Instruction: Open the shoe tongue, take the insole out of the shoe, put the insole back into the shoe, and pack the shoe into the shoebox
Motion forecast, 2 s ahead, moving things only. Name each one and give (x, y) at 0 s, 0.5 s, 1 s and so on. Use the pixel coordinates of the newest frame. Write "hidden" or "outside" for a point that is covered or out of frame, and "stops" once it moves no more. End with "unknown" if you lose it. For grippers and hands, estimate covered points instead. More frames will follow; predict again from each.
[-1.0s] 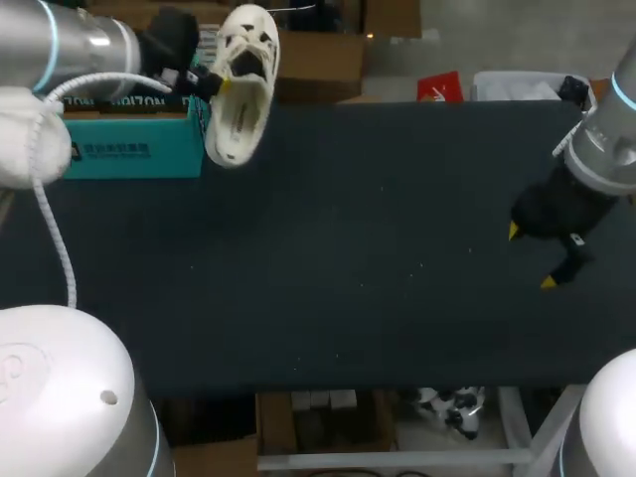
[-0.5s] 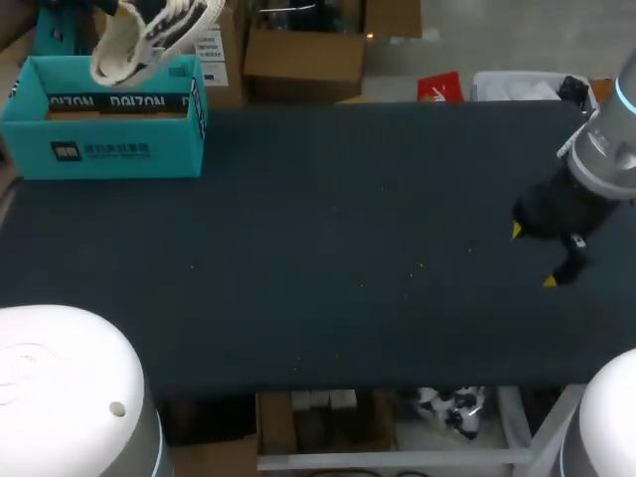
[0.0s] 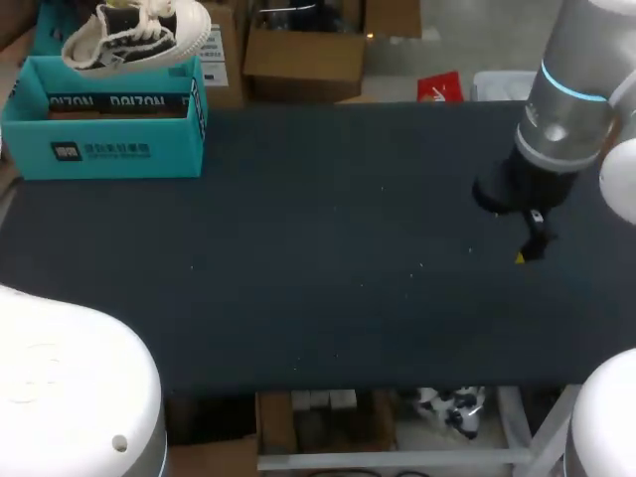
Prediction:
black and white sneaker: (137, 36) (114, 59) (113, 86) (107, 104) (113, 115)
robot's left gripper: (107, 7) (83, 28) (89, 57) (88, 79) (104, 85)

